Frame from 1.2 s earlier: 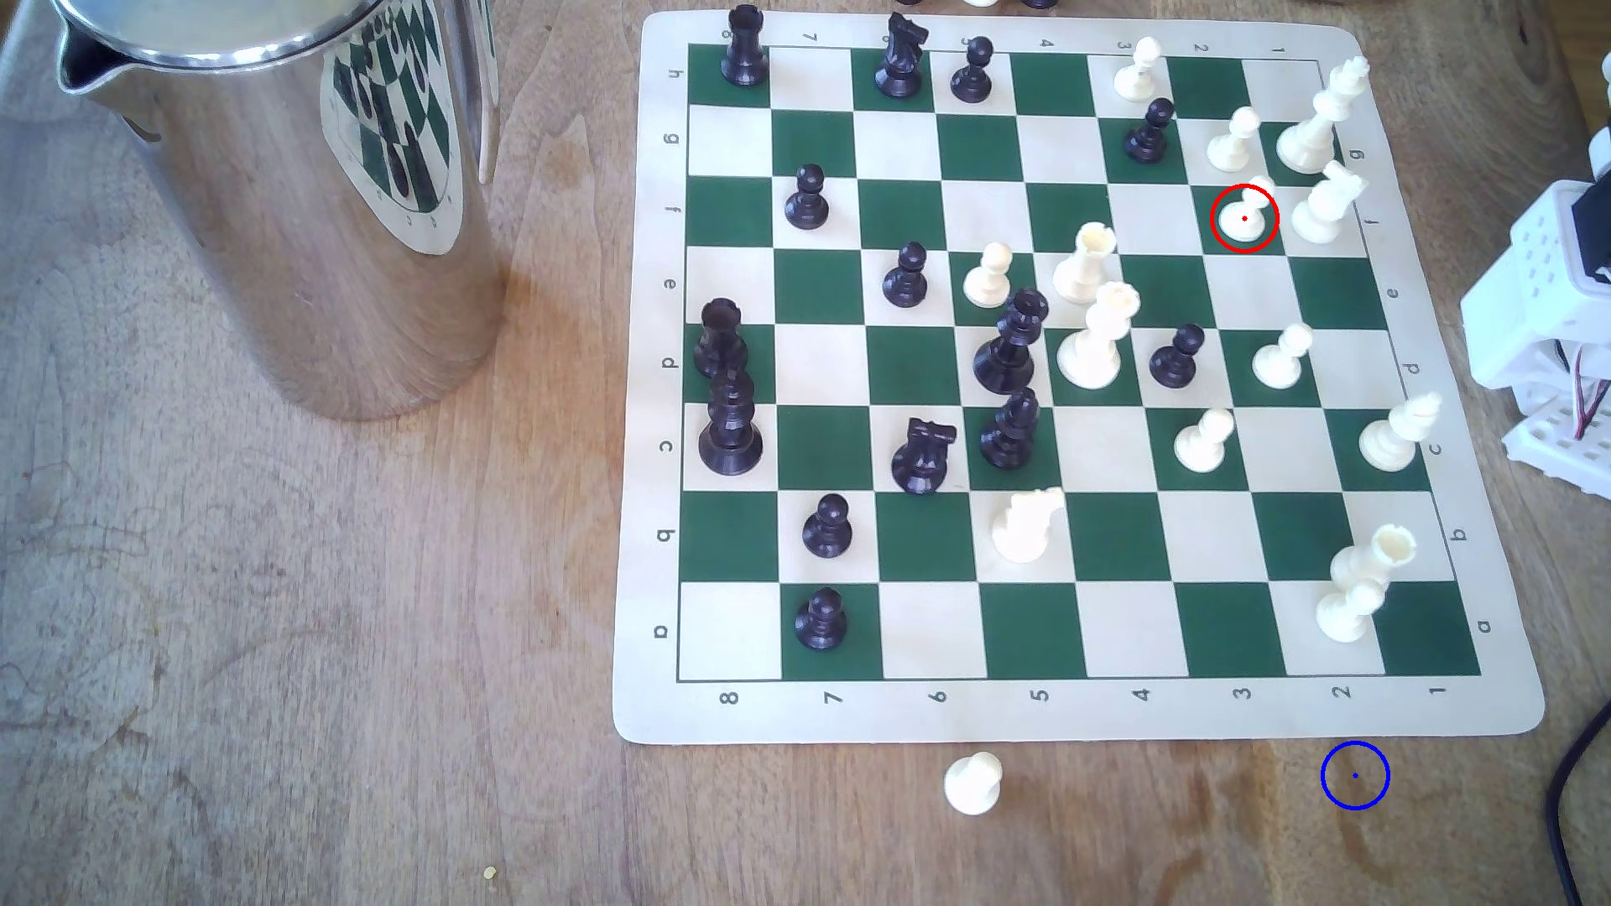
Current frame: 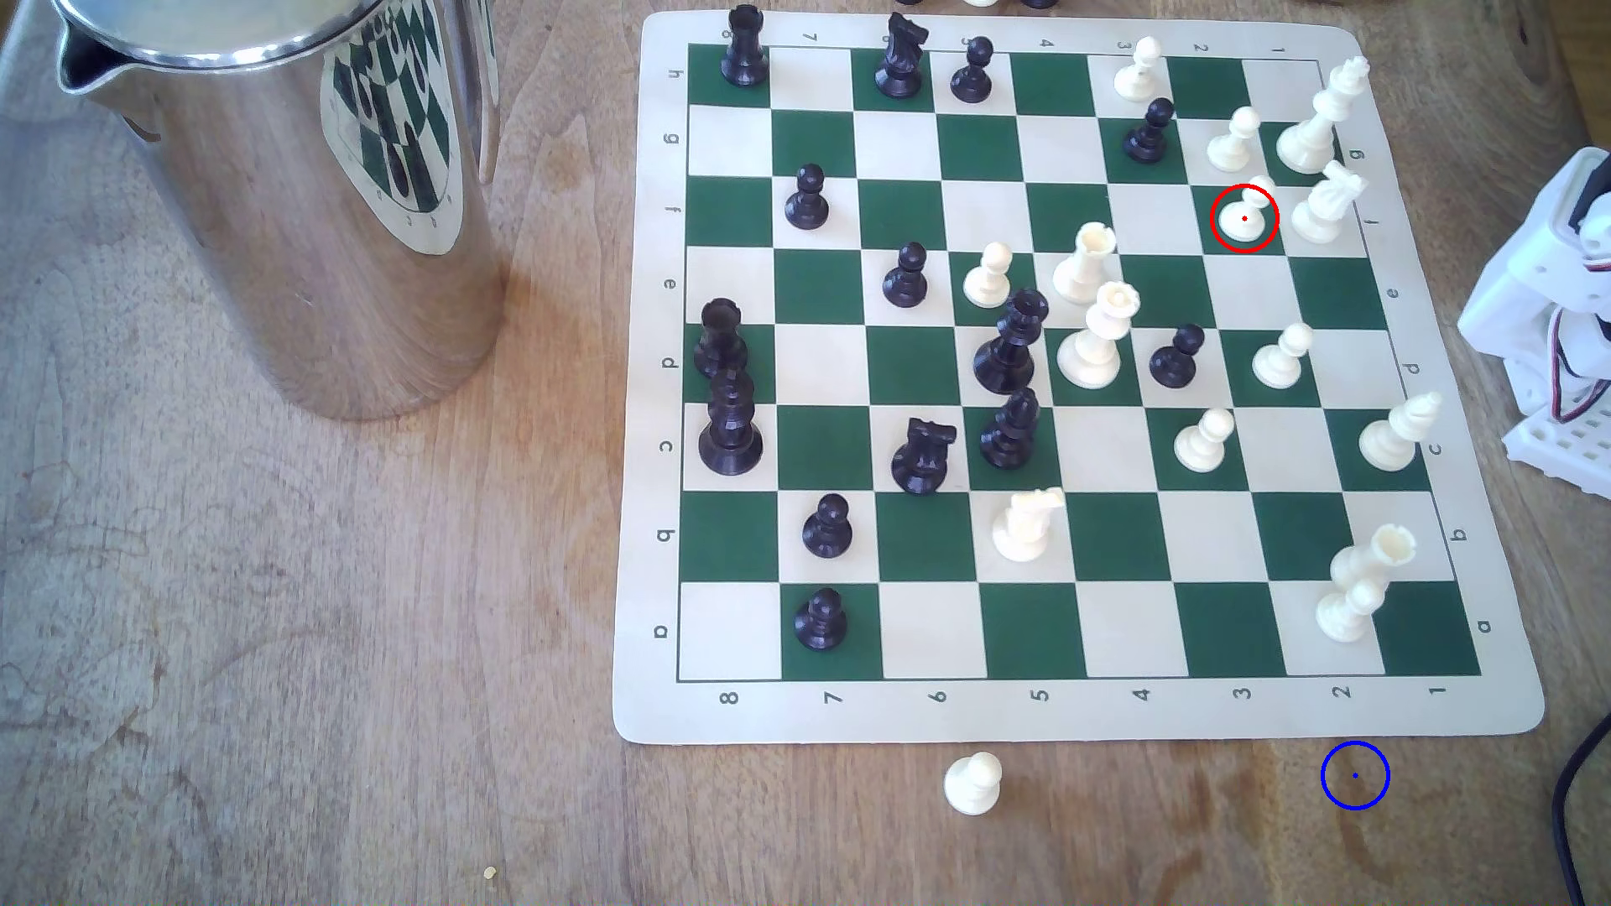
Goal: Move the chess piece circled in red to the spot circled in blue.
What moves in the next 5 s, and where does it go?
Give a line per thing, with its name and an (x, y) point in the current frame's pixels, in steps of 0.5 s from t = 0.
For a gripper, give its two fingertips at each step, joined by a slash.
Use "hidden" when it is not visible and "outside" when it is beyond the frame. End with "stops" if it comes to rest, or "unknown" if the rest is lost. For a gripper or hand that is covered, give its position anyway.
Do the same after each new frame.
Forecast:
white pawn: (1246, 214) (1246, 214) (1246, 214) (1246, 214) (1246, 214) (1246, 214) (1246, 214) (1270, 204) (1299, 191) (1405, 365) (1398, 557)
gripper: outside outside (1399, 105)/(1418, 85) (1311, 167)/(1331, 144) (1267, 176)/(1290, 155) (1252, 201)/(1272, 182) (1239, 201)/(1255, 187) (1232, 211)/(1239, 204) (1289, 190)/(1296, 182) (1414, 365)/(1412, 351) (1448, 571)/(1440, 555)

